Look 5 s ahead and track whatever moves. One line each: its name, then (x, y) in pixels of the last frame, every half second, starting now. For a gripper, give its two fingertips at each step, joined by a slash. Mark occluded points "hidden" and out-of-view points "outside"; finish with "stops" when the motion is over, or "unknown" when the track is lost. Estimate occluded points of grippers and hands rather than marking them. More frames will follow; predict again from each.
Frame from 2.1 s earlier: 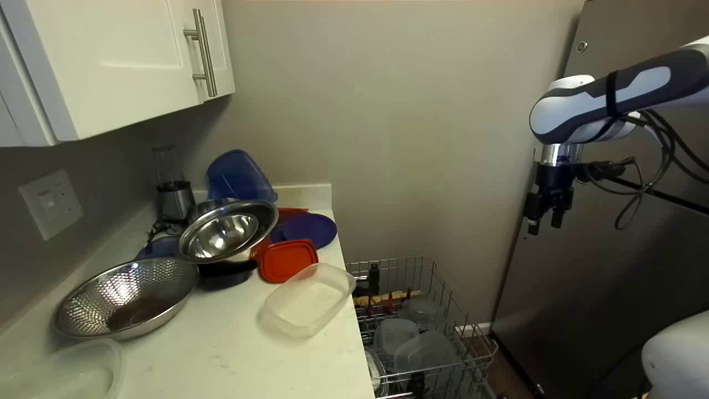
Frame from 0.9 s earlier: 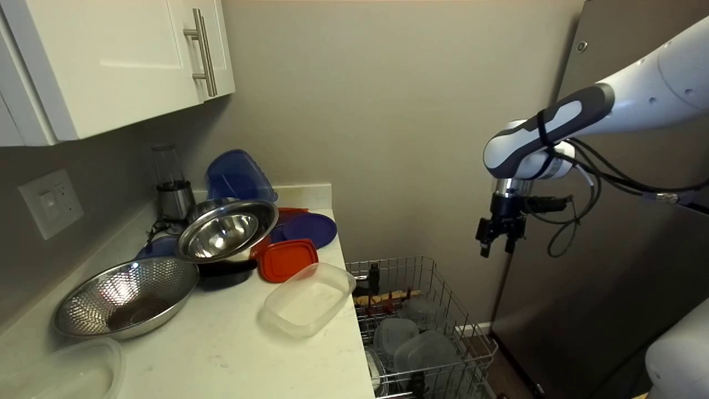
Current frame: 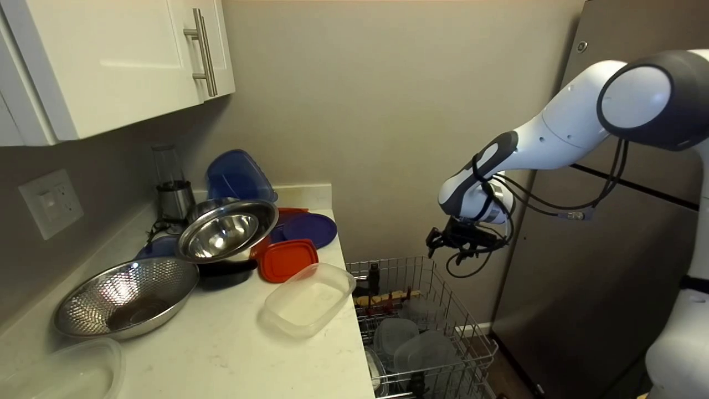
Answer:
gripper: (456, 263)/(430, 257) (450, 264)/(427, 253) (441, 266)/(422, 250) (436, 264)/(417, 248) (435, 264)/(416, 248) (431, 273)/(415, 255) (429, 285)/(417, 265) (426, 293)/(418, 272) (430, 302)/(423, 281) (433, 316)/(424, 296) (439, 299)/(428, 279)

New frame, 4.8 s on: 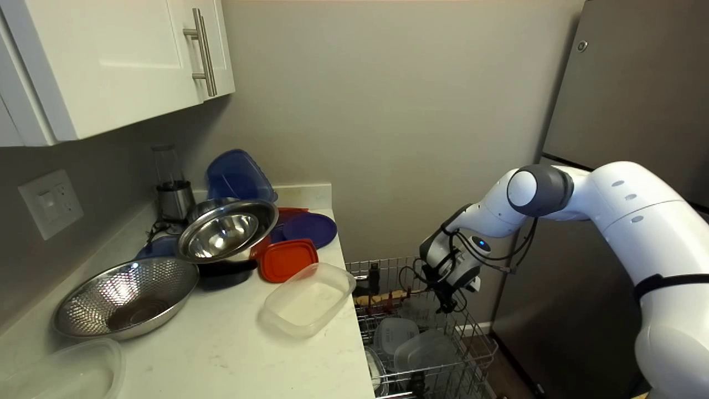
gripper: (437, 312)/(427, 292) (441, 289)/(429, 270) (442, 303)/(430, 284) (442, 328)/(430, 308) (440, 327)/(428, 307) (428, 315)/(418, 295) (426, 312)/(416, 292) (430, 287)/(419, 268) (427, 264)/(417, 245) (434, 286)/(422, 267) (442, 307)/(429, 288)

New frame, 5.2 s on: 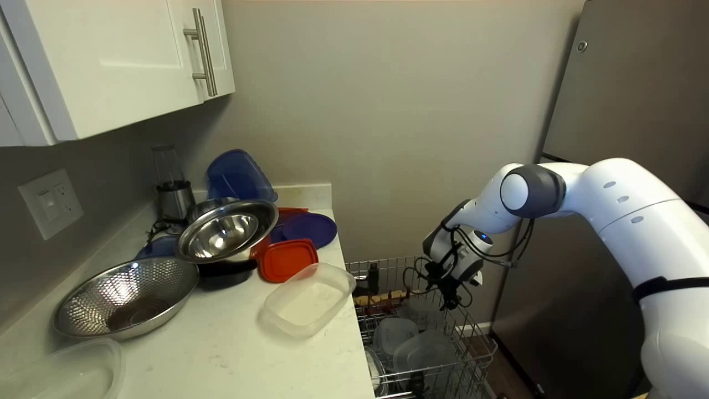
gripper: (441, 309)/(428, 290) (439, 310)/(426, 291) (431, 308)/(419, 290) (432, 316)/(422, 298) (442, 319)/(431, 302) (440, 319)/(428, 301) (434, 323)/(423, 305) (435, 323)/(424, 305) (437, 311)/(427, 292) (437, 294)/(428, 274) (434, 290)/(425, 271)

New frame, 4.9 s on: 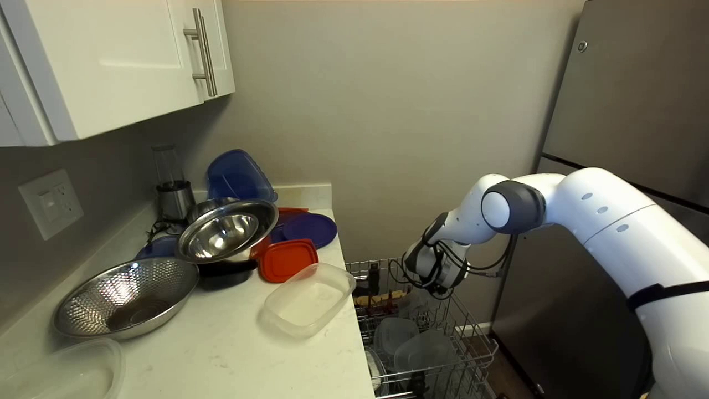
gripper: (434, 291)/(426, 271) (428, 283)/(420, 263) (414, 272)/(408, 252) (414, 272)/(407, 253) (418, 283)/(410, 264) (417, 291)/(407, 273) (429, 298)/(419, 281) (434, 307)/(424, 290) (434, 320)/(423, 303) (430, 321)/(418, 304) (428, 318)/(415, 301)

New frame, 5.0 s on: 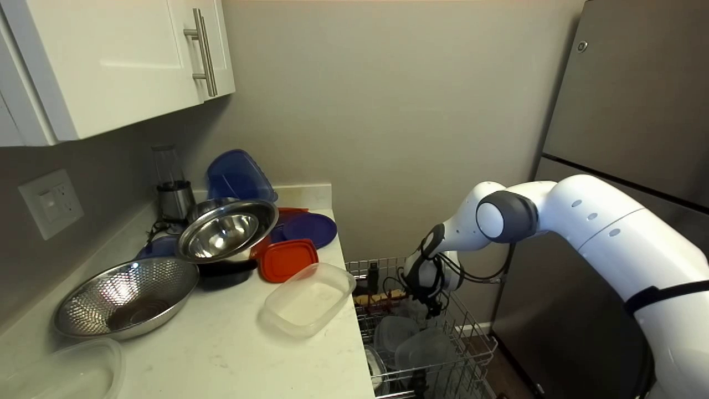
gripper: (428, 318)/(415, 301) (423, 310)/(410, 293) (419, 291)/(406, 273) (421, 276)/(408, 259) (418, 274)/(406, 256) (409, 263)/(398, 245) (409, 273)/(398, 255) (425, 280)/(413, 262) (432, 283)/(420, 266) (426, 286)/(415, 268) (421, 289)/(412, 272)

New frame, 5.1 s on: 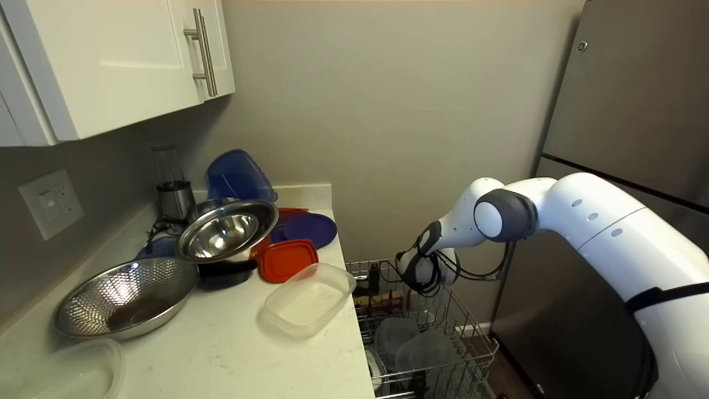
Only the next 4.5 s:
clear plastic container: (427, 304) (428, 304) (427, 296) (427, 287) (431, 281) (430, 271) (429, 254) (430, 239) (435, 224) (461, 224)
gripper: (419, 290)/(411, 274) (416, 286)/(413, 280) (414, 270)/(413, 269) (412, 263)/(412, 262) (422, 269)/(422, 268) (413, 260)/(412, 259) (405, 246)/(404, 246) (410, 240)/(409, 240) (415, 227)/(414, 226) (444, 222)/(443, 221)

